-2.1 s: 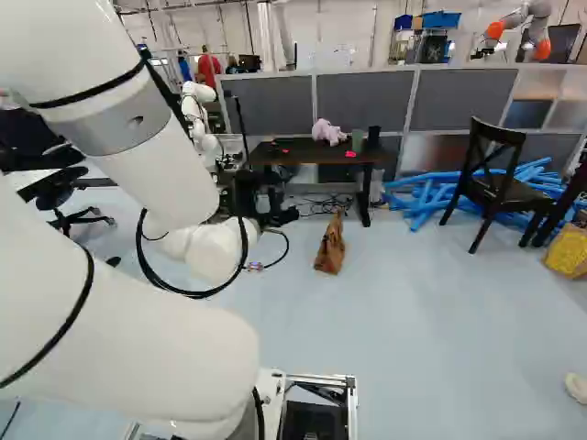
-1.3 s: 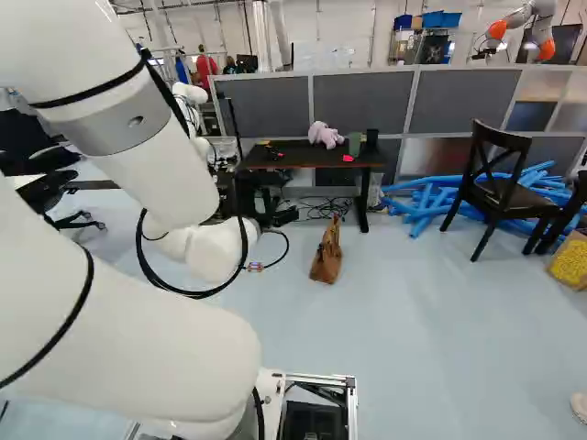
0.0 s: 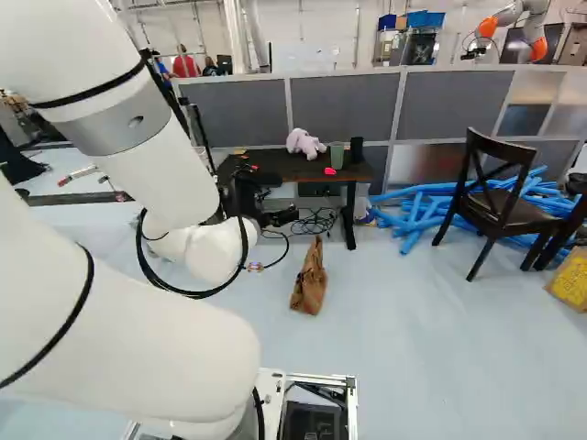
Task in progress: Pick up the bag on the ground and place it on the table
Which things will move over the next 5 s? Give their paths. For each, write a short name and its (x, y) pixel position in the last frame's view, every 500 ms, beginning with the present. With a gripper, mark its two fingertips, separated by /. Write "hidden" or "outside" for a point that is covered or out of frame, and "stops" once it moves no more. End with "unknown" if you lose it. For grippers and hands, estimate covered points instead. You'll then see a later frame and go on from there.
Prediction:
brown paper bag: (310, 281) (293, 292) (290, 306) stops
black two-finger gripper: (223, 215)/(297, 213) (223, 215)/(297, 213) (223, 215)/(297, 213) (228, 212)/(299, 208) (238, 210)/(302, 206) (243, 214)/(301, 212) (246, 218)/(300, 217) (249, 225)/(300, 225) (252, 235)/(300, 236) (257, 248)/(301, 248) (261, 259)/(302, 260)

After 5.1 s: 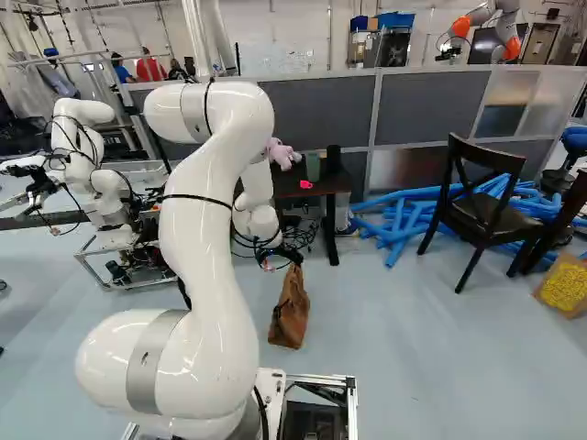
black two-finger gripper: (261, 261)/(302, 262) (264, 268)/(303, 268) (266, 273)/(302, 273) (268, 279)/(301, 279) (271, 284)/(303, 285) (276, 288)/(301, 289) (280, 293)/(299, 292) (284, 296)/(297, 295) (288, 294)/(292, 294) (288, 290)/(292, 290) (286, 284)/(290, 284)

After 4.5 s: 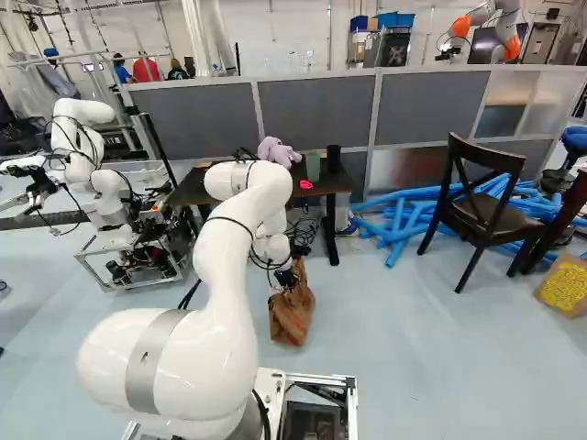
brown paper bag: (292, 309) (290, 304) (287, 300) (282, 301) (279, 301) (277, 300) (274, 300) (270, 300) (267, 298) (265, 294) (262, 289)
black two-finger gripper: (288, 290)/(292, 290) (286, 284)/(290, 284) (284, 280)/(288, 280) (280, 279)/(284, 279) (278, 278)/(281, 278) (275, 277)/(278, 277) (272, 276)/(275, 276) (268, 277)/(272, 277) (265, 274)/(269, 274) (263, 270)/(266, 270) (260, 265)/(264, 265)

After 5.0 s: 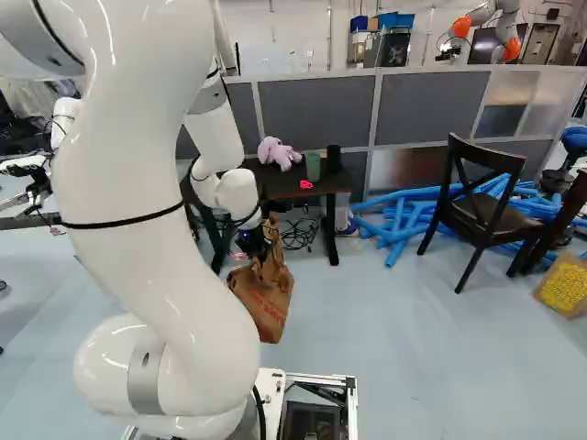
brown paper bag: (262, 289) (258, 287) (253, 285) (253, 275) (254, 264) (252, 254) (249, 245) (244, 232) (238, 217) (233, 207) (232, 204)
black two-finger gripper: (260, 265)/(264, 265) (256, 262)/(260, 262) (252, 259)/(257, 259) (254, 250)/(259, 250) (254, 239)/(259, 239) (254, 228)/(258, 228) (253, 215)/(257, 215) (249, 201)/(254, 201) (243, 186)/(247, 186) (237, 177)/(242, 177) (236, 174)/(240, 174)

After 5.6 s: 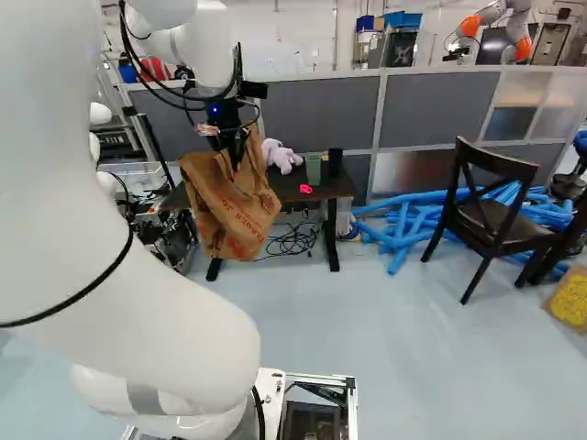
brown paper bag: (230, 199) (231, 199) (231, 200) (231, 200) (231, 199) (235, 197) (244, 193) (253, 189) (253, 184) (248, 179) (249, 175)
black two-finger gripper: (234, 170)/(238, 170) (234, 171)/(238, 171) (234, 171)/(238, 171) (234, 171)/(238, 171) (234, 171)/(239, 171) (238, 168)/(243, 168) (245, 163)/(250, 163) (252, 159)/(257, 159) (252, 154)/(256, 154) (246, 150)/(251, 150) (243, 146)/(248, 146)

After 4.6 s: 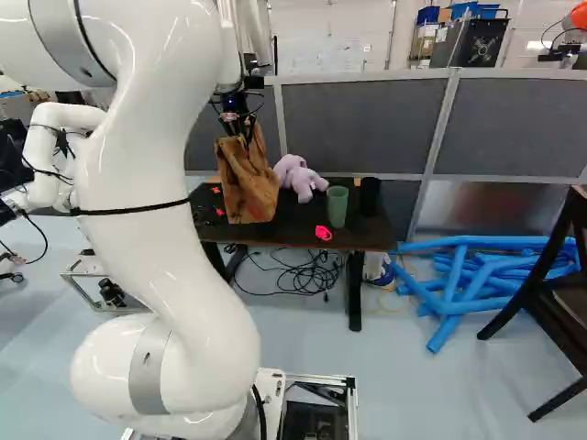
brown paper bag: (247, 178) (249, 174) (255, 181) (255, 183) (255, 185) stops
black two-finger gripper: (245, 149)/(249, 149) (243, 146)/(248, 146) (242, 149)/(247, 149) (242, 153)/(246, 153) (241, 157)/(246, 157) (242, 162)/(247, 162) (243, 166)/(248, 166) (233, 167)/(260, 162) (226, 164)/(265, 155) (225, 159)/(264, 151) (227, 155)/(267, 148)

